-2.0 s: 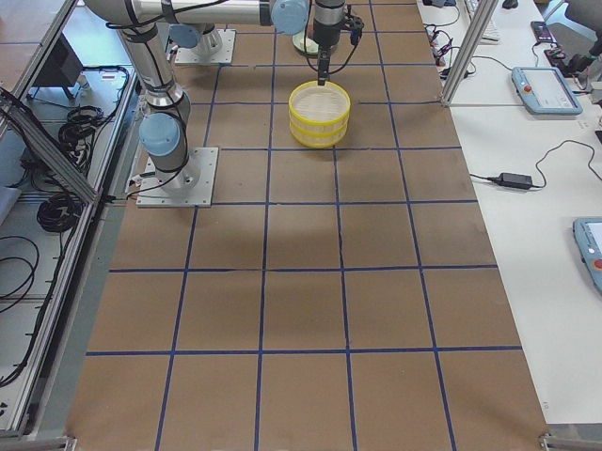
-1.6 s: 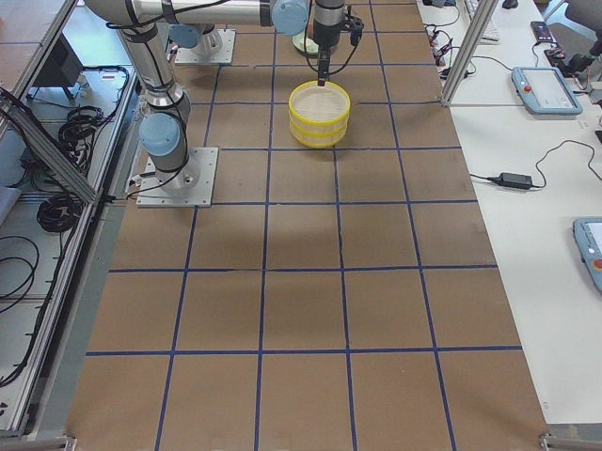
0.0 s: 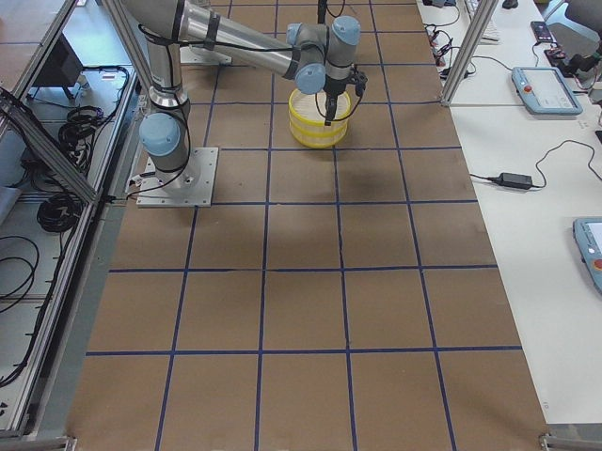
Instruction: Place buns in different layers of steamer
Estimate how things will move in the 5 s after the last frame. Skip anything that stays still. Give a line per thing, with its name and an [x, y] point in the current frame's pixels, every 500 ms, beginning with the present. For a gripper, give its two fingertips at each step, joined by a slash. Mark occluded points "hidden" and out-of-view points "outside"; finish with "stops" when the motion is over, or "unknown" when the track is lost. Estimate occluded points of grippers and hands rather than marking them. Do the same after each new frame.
yellow upper steamer layer: [319, 108] [321, 108] [325, 106] [325, 100] [325, 93] stops
robot's left gripper: [318, 18]/[318, 28] [319, 20]/[319, 30] [316, 28]/[316, 38] [312, 36]/[311, 45] [308, 41]/[308, 49] [309, 44]/[309, 46] [319, 36]/[319, 37] [329, 57]/[330, 57] [336, 88]/[339, 89] [334, 80]/[343, 85] [333, 50]/[340, 61]
robot's right gripper: [327, 107]/[327, 125] [326, 118]/[325, 128] [325, 122]/[325, 123] [322, 113]/[322, 115] [323, 111]/[323, 113] [324, 111]/[324, 113] [323, 114]/[323, 116] [322, 116]/[322, 118] [321, 115]/[321, 117] [321, 114]/[321, 116] [322, 110]/[322, 112]

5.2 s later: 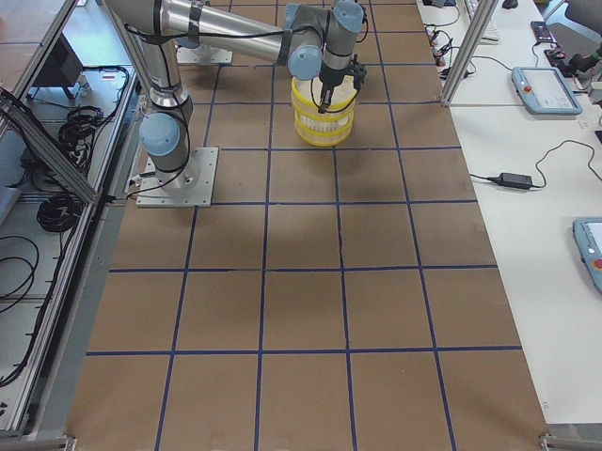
yellow upper steamer layer: [324, 92] [323, 99] [323, 104] stops
robot's left gripper: [332, 39]/[336, 51] [323, 20]/[324, 32] [319, 20]/[320, 31] [319, 20]/[319, 31] [319, 20]/[319, 32] [318, 20]/[318, 32] [316, 22]/[316, 33] [307, 25]/[306, 35] [306, 26]/[305, 34] [308, 27]/[308, 28] [316, 25]/[316, 25]
robot's right gripper: [321, 111]/[321, 113] [320, 119]/[319, 121] [322, 120]/[321, 122] [324, 122]/[323, 123] [323, 122]/[323, 124] [323, 123]/[322, 125] [325, 111]/[323, 124] [328, 97]/[325, 115] stops

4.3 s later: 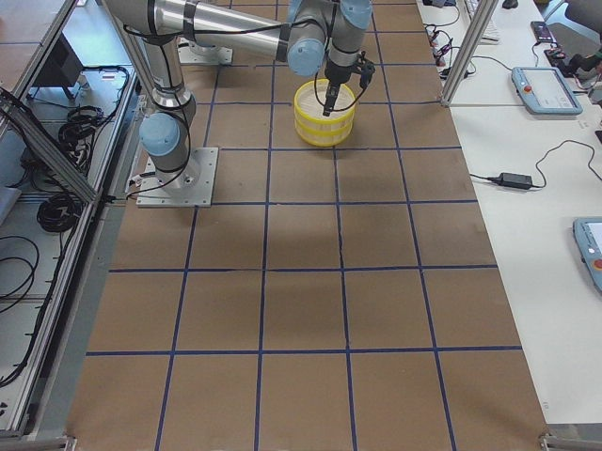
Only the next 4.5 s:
robot's left gripper: [307, 28]/[307, 30] [313, 23]/[313, 24] [319, 40]/[319, 41] [315, 75]/[316, 75] [318, 70]/[323, 74] [317, 6]/[323, 18] outside stops
robot's right gripper: [331, 95]/[326, 115] [330, 94]/[325, 114] [329, 92]/[325, 111] [327, 87]/[323, 107] [326, 84]/[322, 104] [326, 83]/[323, 103] [327, 84]/[324, 103] [328, 84]/[325, 103] [327, 83]/[326, 102] [323, 78]/[325, 97]

